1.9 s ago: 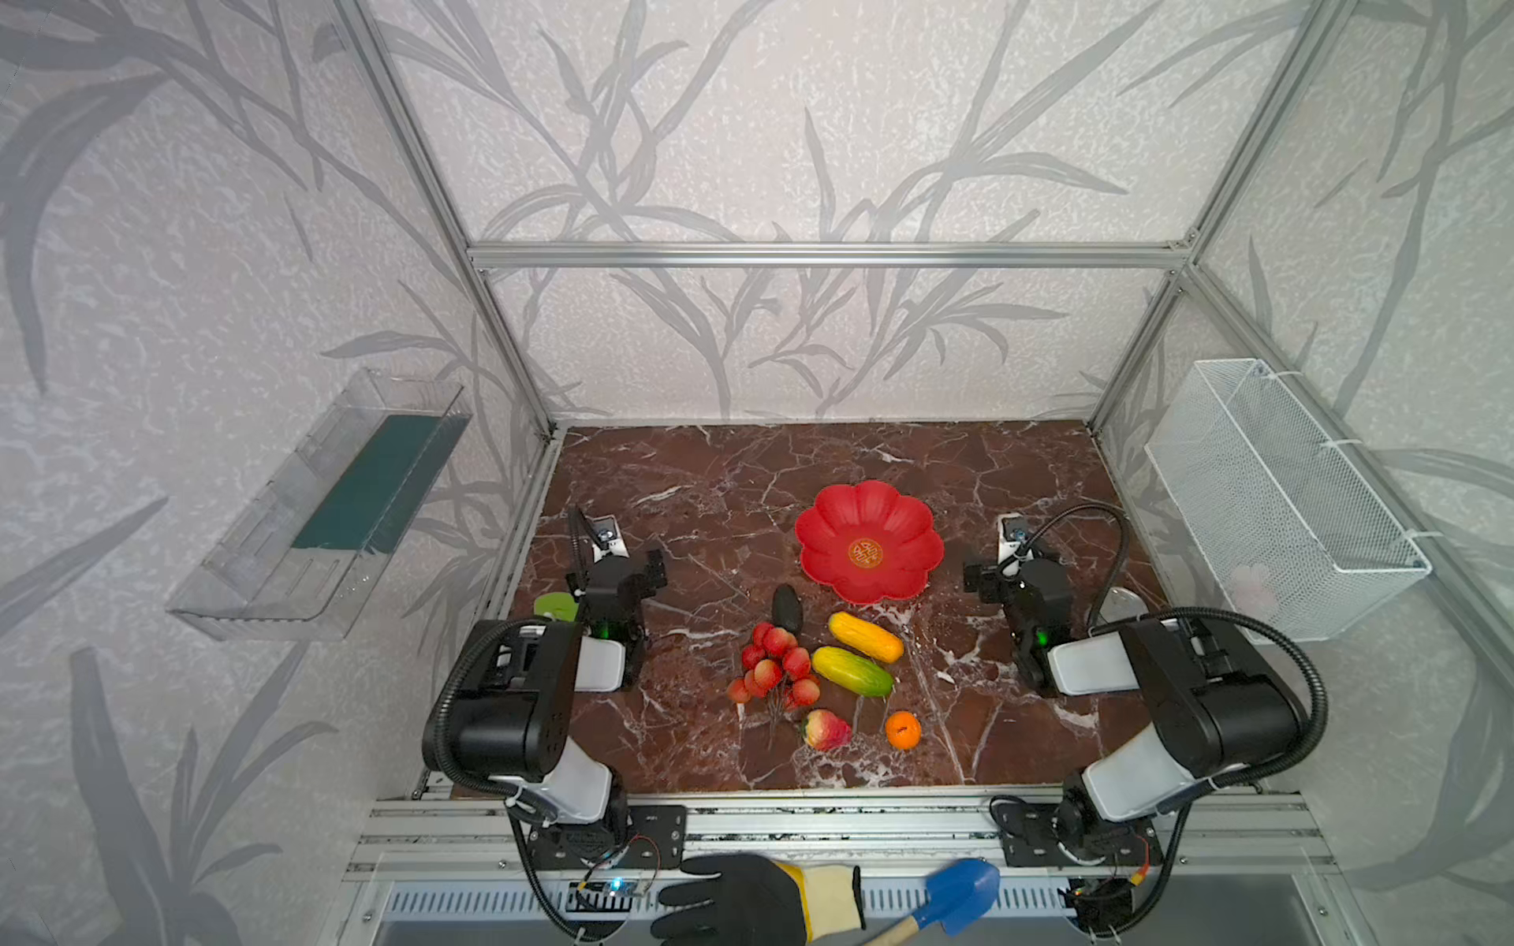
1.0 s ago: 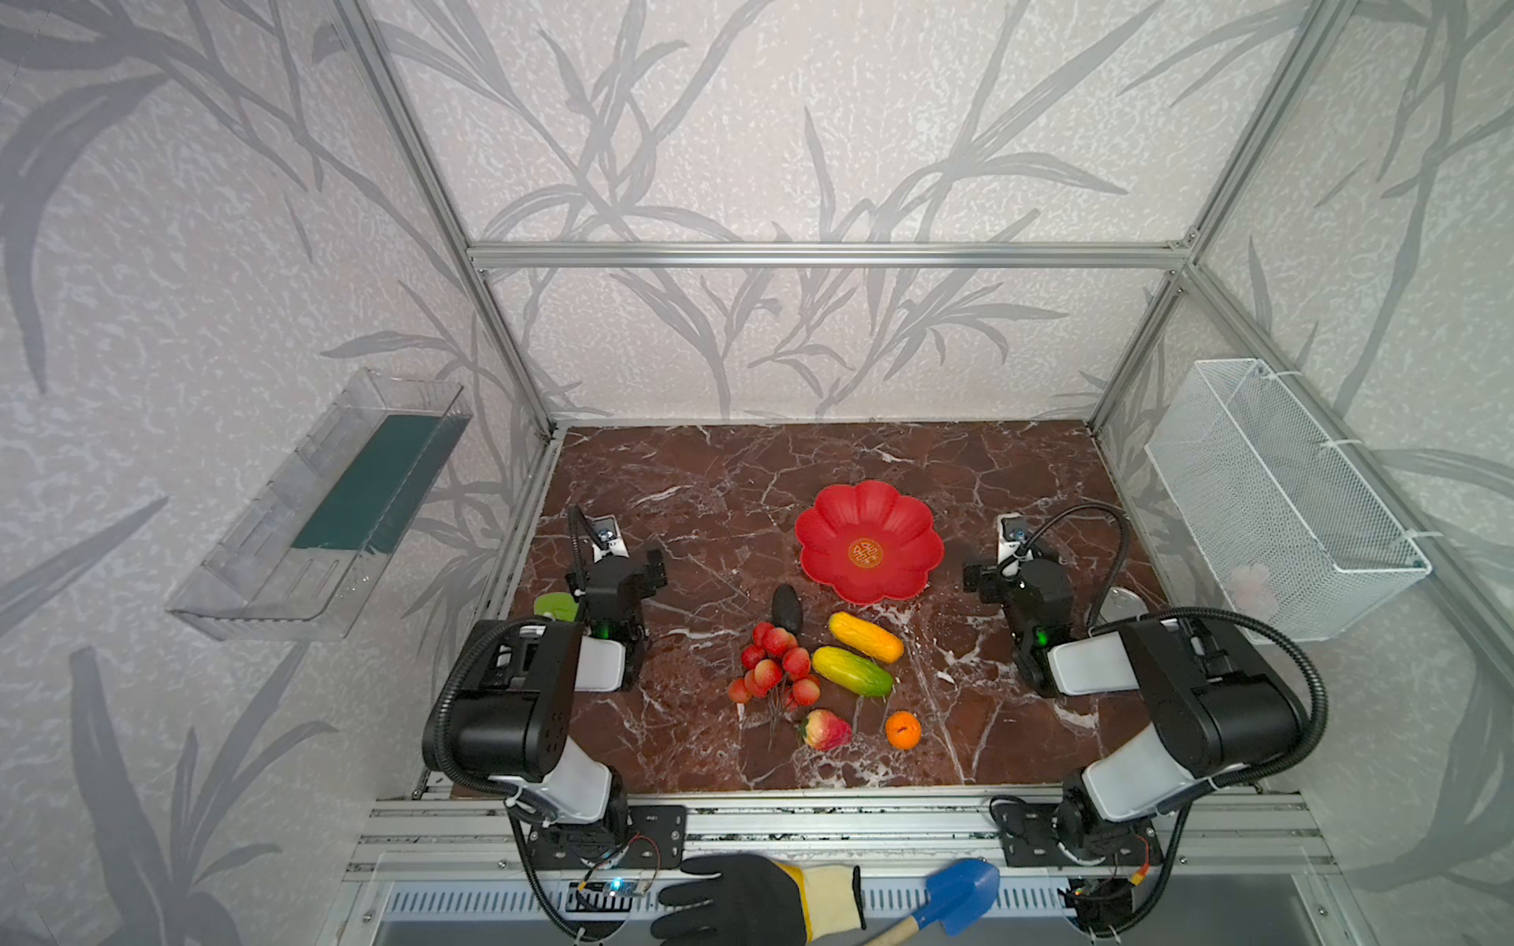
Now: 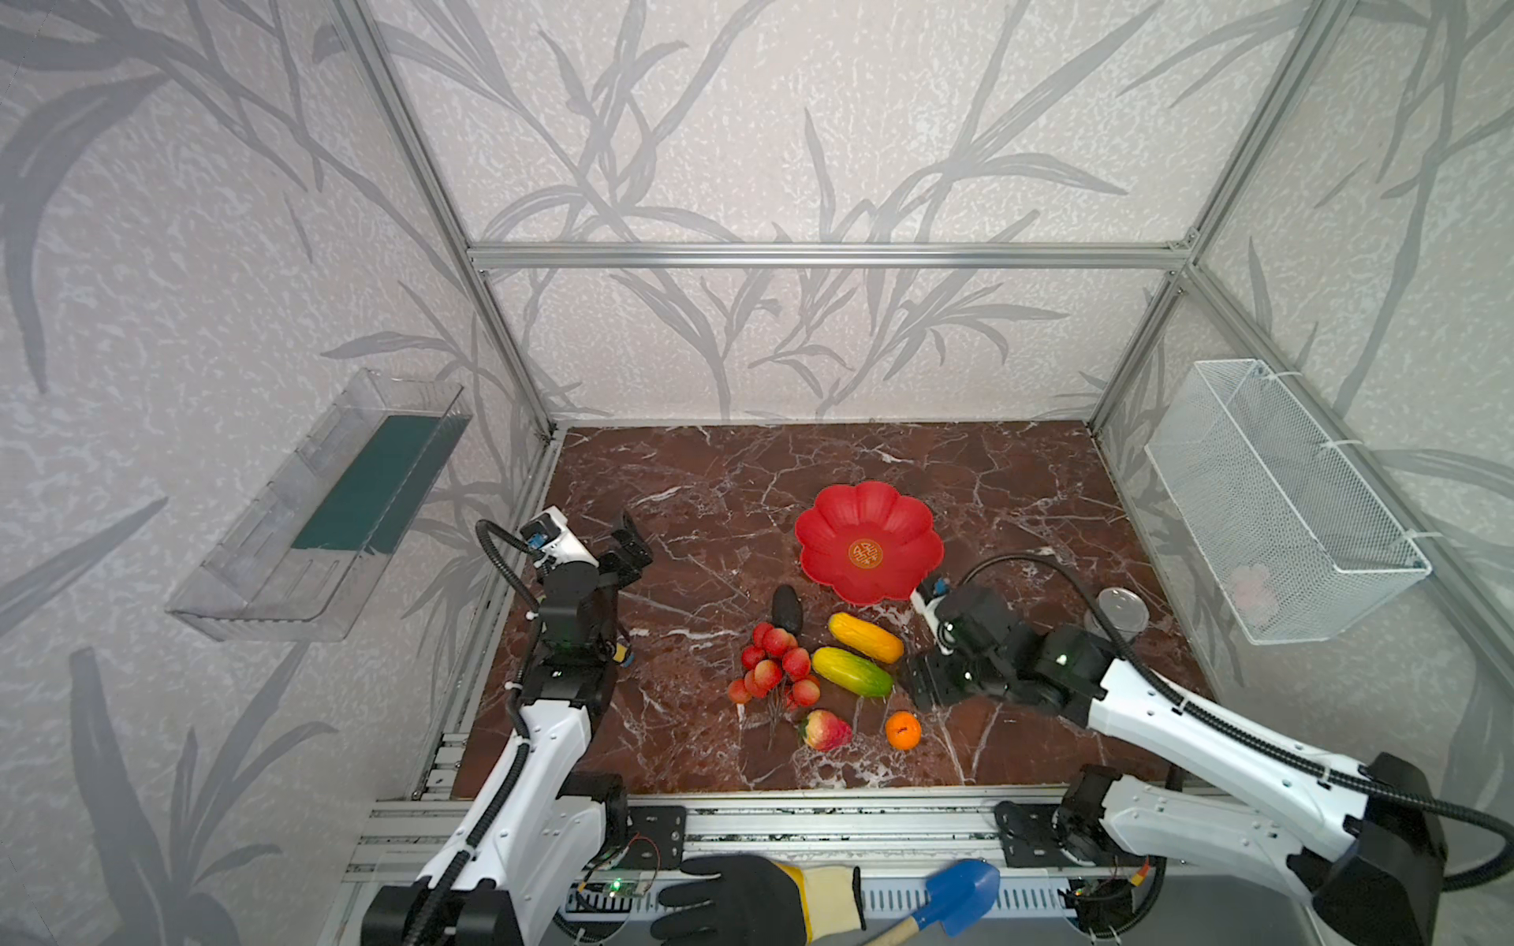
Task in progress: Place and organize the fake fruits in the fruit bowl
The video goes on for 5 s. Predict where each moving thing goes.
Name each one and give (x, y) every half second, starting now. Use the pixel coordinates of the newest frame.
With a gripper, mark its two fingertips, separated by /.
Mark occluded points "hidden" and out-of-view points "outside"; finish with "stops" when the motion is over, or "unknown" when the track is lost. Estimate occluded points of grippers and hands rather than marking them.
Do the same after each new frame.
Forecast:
small orange: (901, 728) hidden (885, 608) hidden hidden (856, 553) (856, 553) hidden hidden (849, 549) (849, 549)
red-yellow peach: (826, 728) (826, 728) (826, 728) (826, 728) (830, 728) hidden hidden (866, 553) hidden (882, 570) (882, 570)
robot's left gripper: (577, 539)/(626, 513) (585, 550)/(632, 524) (610, 558)/(651, 541) (734, 636)/(772, 642) (803, 703)/(841, 727) (808, 723)/(846, 756) (820, 726)/(842, 746) (850, 583)/(875, 595) (880, 565)/(900, 573) (878, 540)/(912, 550) (730, 494)/(779, 493)
robot's right gripper: (899, 676)/(945, 657) (882, 743)/(924, 729) (878, 689)/(901, 680) (851, 558)/(872, 553) (839, 554)/(877, 545) (907, 524)/(960, 520) (916, 549)/(970, 545) (931, 563)/(984, 559) (935, 610)/(984, 604) (917, 631)/(961, 617) (860, 695)/(894, 659)

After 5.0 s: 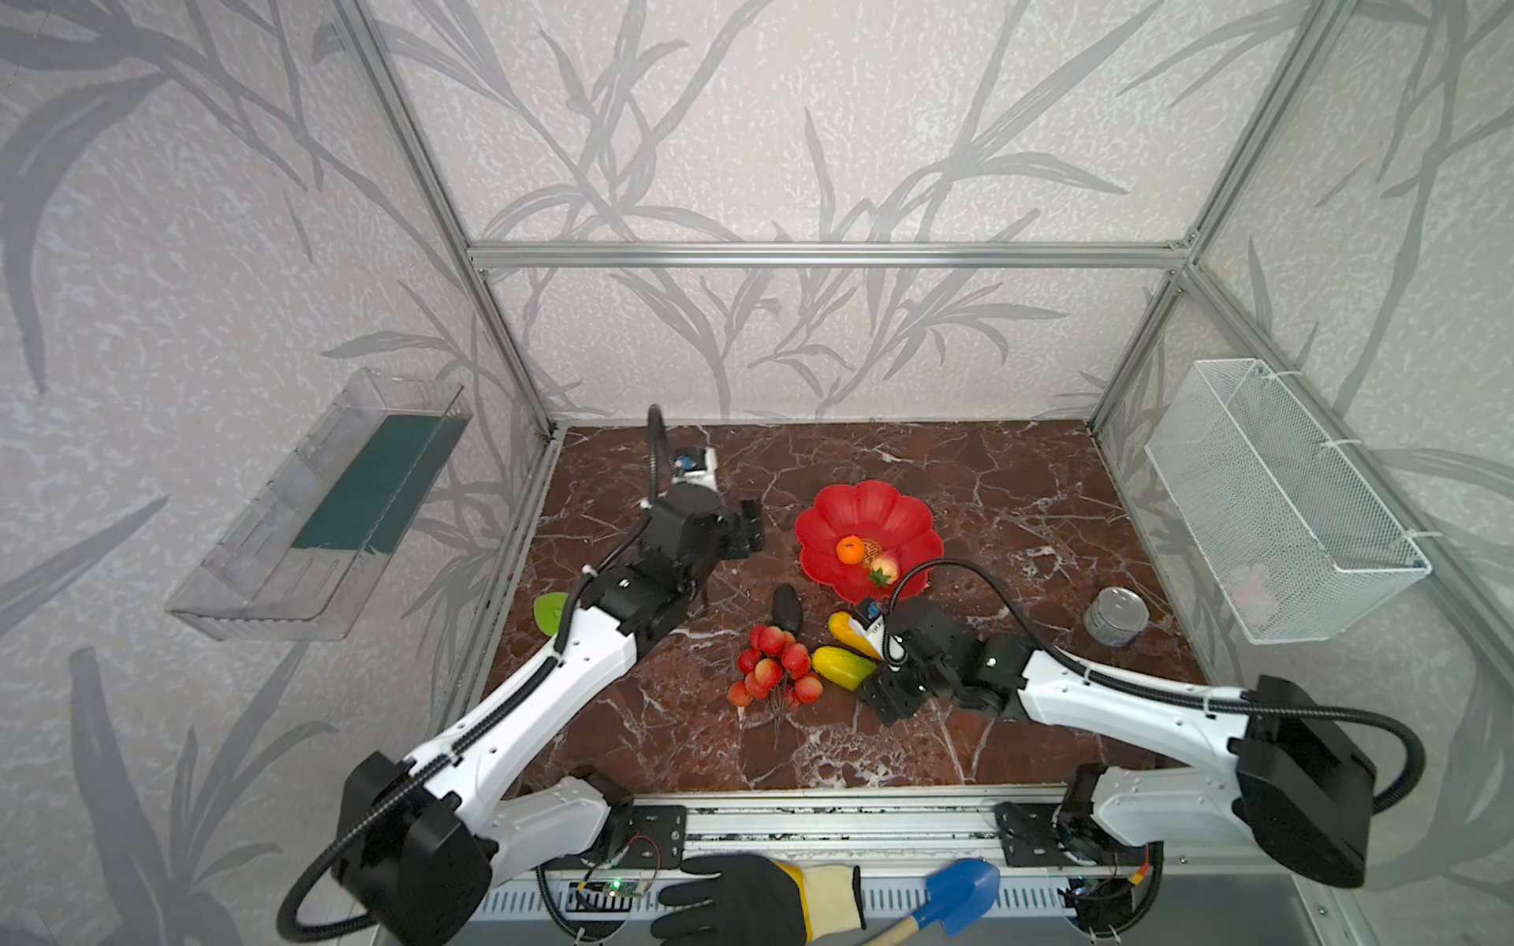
green-yellow mango: (852, 672) (855, 646) (869, 589) (886, 526) stops
dark avocado: (785, 608) (785, 608) (785, 608) (785, 608) (785, 608) (785, 608) (780, 604) (799, 544) (825, 551) (842, 558) (845, 558)
robot's left gripper: (713, 506)/(762, 502) (640, 576)/(690, 559) (661, 578)/(708, 562) (697, 590)/(739, 579) (727, 586)/(766, 578) (766, 595)/(805, 596) (779, 606)/(801, 609) (798, 520)/(820, 525) (821, 545)/(848, 550) (816, 490)/(852, 498) (684, 533)/(735, 530)
robot's right gripper: (857, 695)/(890, 659) (835, 689)/(852, 669) (868, 561)/(889, 551) (864, 524)/(883, 517) (859, 516)/(901, 501) (900, 563)/(950, 552) (915, 569)/(966, 559) (913, 579)/(962, 570) (922, 620)/(968, 610) (900, 651)/(942, 635) (851, 652)/(888, 626)

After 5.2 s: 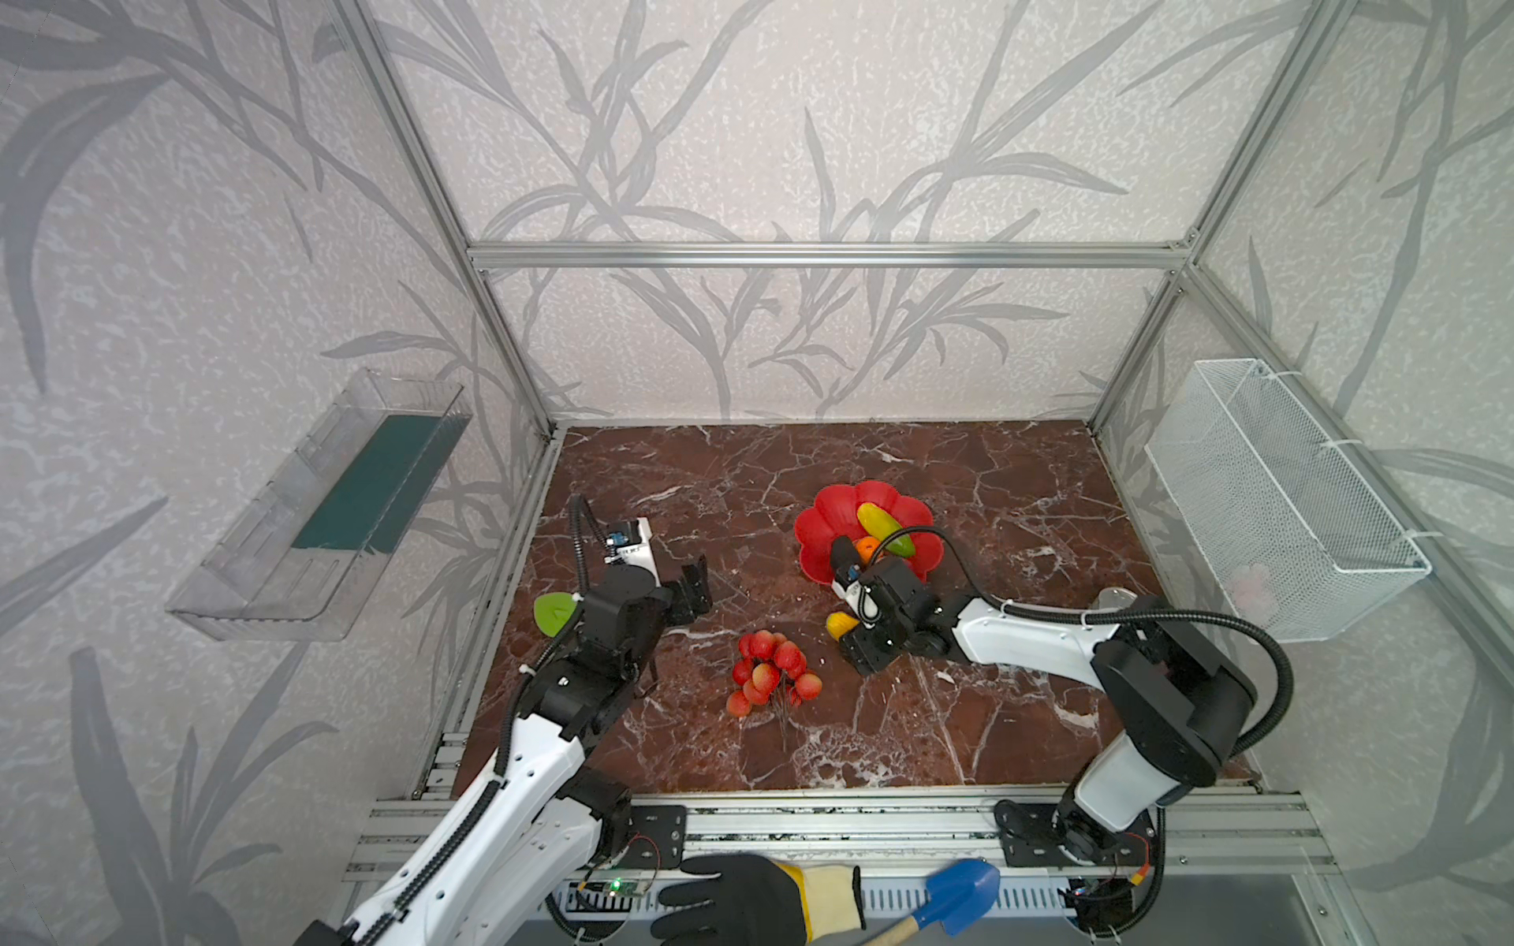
yellow-orange oblong fruit: (859, 636) (853, 601) (850, 553) (840, 575) stops
bunch of red lychees: (771, 674) (771, 674) (771, 674) (771, 674) (771, 674) (771, 674) (776, 674) (778, 669) (817, 570) (863, 501) (854, 517)
robot's left gripper: (654, 567)/(706, 558) (643, 584)/(696, 574) (631, 597)/(682, 586) (660, 614)/(698, 601) (729, 680)/(761, 677) (755, 716)/(792, 718) (776, 730)/(803, 732) (783, 712)/(786, 712) (782, 616)/(785, 616) (856, 538)/(858, 538) (850, 540)/(877, 545)
robot's right gripper: (840, 654)/(869, 631) (840, 626)/(856, 612) (831, 556)/(846, 545) (824, 578)/(848, 555) (867, 525)/(917, 503) (892, 535)/(942, 524) (900, 532)/(951, 522) (902, 532)/(952, 523) (908, 541)/(958, 533) (934, 547)/(985, 540) (939, 553)/(991, 547)

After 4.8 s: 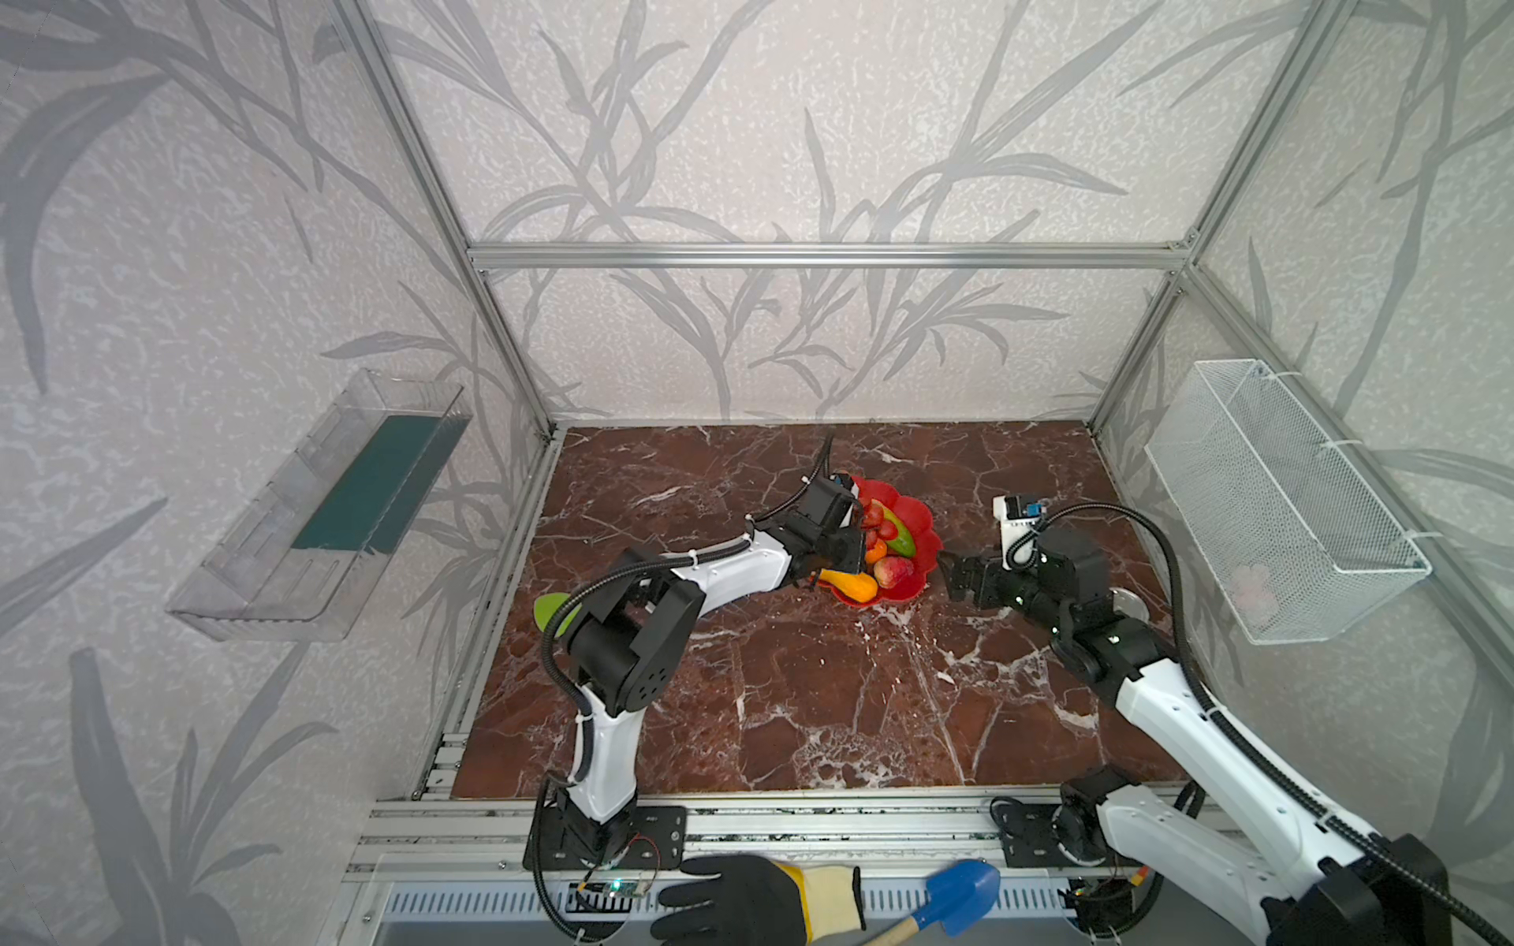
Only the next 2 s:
robot's left gripper: (861, 547)/(863, 547) (834, 504)/(886, 515) (646, 532)/(710, 533) (590, 577)/(648, 564) (597, 576)/(654, 568)
robot's right gripper: (938, 554)/(990, 547) (941, 554)/(993, 548) (955, 551)/(1011, 546) (984, 566)/(1041, 565) (970, 554)/(1026, 547)

